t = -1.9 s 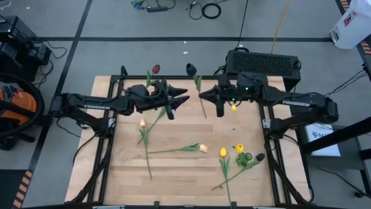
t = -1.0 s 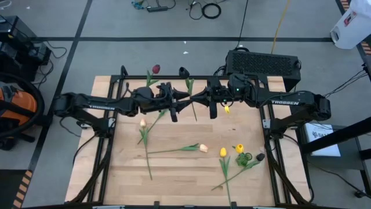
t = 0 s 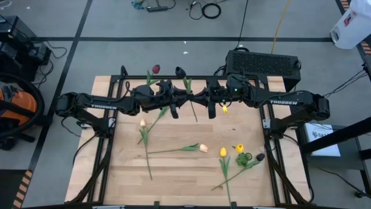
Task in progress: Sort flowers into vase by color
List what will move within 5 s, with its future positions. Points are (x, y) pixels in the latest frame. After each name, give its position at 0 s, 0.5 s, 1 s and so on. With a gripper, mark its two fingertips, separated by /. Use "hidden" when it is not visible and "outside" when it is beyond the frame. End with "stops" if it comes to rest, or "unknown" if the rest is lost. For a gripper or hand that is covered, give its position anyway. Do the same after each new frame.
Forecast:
black tulip: (188, 92) (190, 93) (169, 85) (147, 81) (133, 80) (133, 79) (137, 81) (138, 84) (139, 85) (141, 84) (144, 83)
robot's left gripper: (193, 91)/(193, 95) (193, 95)/(193, 95) (184, 88)/(185, 88) (147, 81)/(147, 81) (134, 81)/(134, 81) (135, 75)/(135, 75) (139, 77)/(139, 77) (140, 84)/(141, 84) (140, 86)/(141, 87) (141, 87)/(143, 88) (140, 87)/(146, 90)
robot's right gripper: (189, 99)/(189, 99) (190, 100)/(190, 100) (199, 98)/(199, 93) (210, 94)/(212, 89) stops

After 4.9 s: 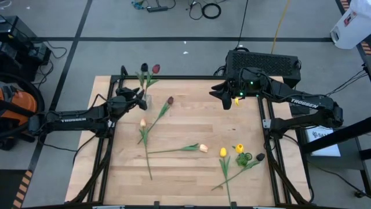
peach tulip: (146, 147) (146, 147) (146, 147) (146, 147) (146, 147) (146, 147) (146, 147) (147, 146) (157, 131) (179, 96) (193, 88)
robot's left gripper: (140, 88)/(145, 90) (139, 85)/(146, 89) (134, 81)/(141, 84) (140, 91)/(146, 93) (152, 114)/(159, 115) (143, 139)/(151, 139) (142, 149)/(151, 149) (145, 150)/(147, 150) (154, 137)/(154, 137) (180, 103)/(180, 103) (200, 93)/(200, 93)
robot's right gripper: (209, 93)/(211, 88) (209, 92)/(211, 88) (209, 93)/(211, 88) (211, 97)/(213, 92) (229, 103)/(232, 99) (236, 107)/(240, 104) (236, 107)/(240, 104) (236, 107)/(239, 104) (235, 106)/(238, 103) (241, 100)/(244, 97) (227, 90)/(227, 86)

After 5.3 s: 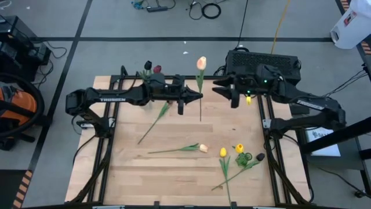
peach tulip: (201, 87) (201, 85) (201, 89) (214, 86) (228, 83) (240, 83) (246, 92) (253, 101) (254, 111) (254, 121) (253, 128)
robot's right gripper: (212, 89)/(213, 83) (199, 91)/(200, 83) (195, 90)/(195, 85) (195, 88)/(195, 88) (201, 85)/(201, 85) (239, 82)/(239, 82) (251, 91)/(251, 91) (248, 102)/(248, 102) (248, 111)/(248, 111) (247, 123)/(247, 123) (246, 129)/(246, 129)

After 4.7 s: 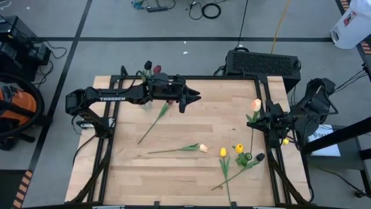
peach tulip: (253, 124) (253, 131) (254, 137) (254, 142) (254, 146) (253, 145) (251, 142) stops
robot's left gripper: (200, 94)/(201, 98) (200, 96)/(201, 100) (200, 96)/(201, 100) (200, 96)/(201, 100) (200, 96)/(201, 100) (200, 97)/(201, 100) (200, 97)/(201, 101) (200, 98)/(201, 102) (199, 97)/(201, 101) (199, 110)/(201, 115) (194, 130)/(196, 136)
robot's right gripper: (247, 125)/(247, 125) (247, 131)/(247, 131) (248, 135)/(248, 135) (249, 140)/(249, 140) (249, 146)/(249, 146) (249, 147)/(250, 144) (250, 149)/(252, 142) (256, 149)/(258, 143) (269, 149)/(273, 146) stops

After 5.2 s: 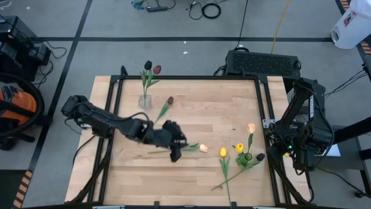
yellow tulip: (225, 175) (225, 175) (225, 175) (225, 175) (225, 175) (225, 175) (224, 175) (216, 174) (203, 164) (191, 147) (173, 137)
black tulip: (239, 172) (239, 172) (239, 172) (239, 172) (239, 172) (239, 172) (238, 172) (232, 173) (221, 167) (214, 152) (208, 141)
peach tulip: (180, 149) (180, 149) (180, 149) (180, 149) (180, 149) (180, 149) (180, 149) (180, 149) (178, 147) (174, 143) (174, 143)
robot's left gripper: (187, 139)/(189, 144) (180, 156)/(182, 162) (206, 167)/(208, 173) (225, 170)/(228, 175) (231, 174)/(232, 180) (233, 178)/(234, 183) (223, 178)/(223, 183) (215, 179)/(215, 180) (205, 162)/(205, 162) (199, 147)/(199, 147) (199, 145)/(199, 145)
robot's right gripper: (269, 149)/(272, 146) (276, 152)/(280, 149) (275, 151)/(278, 147) (276, 152)/(278, 148) (274, 152)/(276, 148) (273, 152)/(276, 148) (273, 151)/(276, 148) (273, 151)/(276, 148) (271, 151)/(274, 148) stops

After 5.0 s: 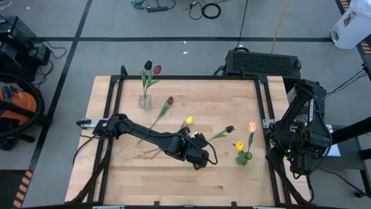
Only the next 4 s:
black tulip: (208, 141) (205, 143) (202, 144) (201, 145) (201, 141) (207, 140) (214, 142) (217, 144) (217, 144)
robot's left gripper: (199, 145)/(199, 145) (196, 140)/(196, 140) (195, 151)/(195, 151) (194, 151)/(194, 151) (195, 148)/(195, 148) (206, 145)/(206, 145) (217, 134)/(217, 134) (223, 137)/(223, 137) (223, 125)/(228, 129)
robot's right gripper: (270, 152)/(274, 149) (270, 153)/(274, 149) (270, 157)/(273, 154) (257, 133)/(258, 133) (261, 119)/(261, 119) (252, 125)/(252, 125) (250, 133)/(250, 133) (253, 135)/(253, 135) (254, 134)/(254, 134)

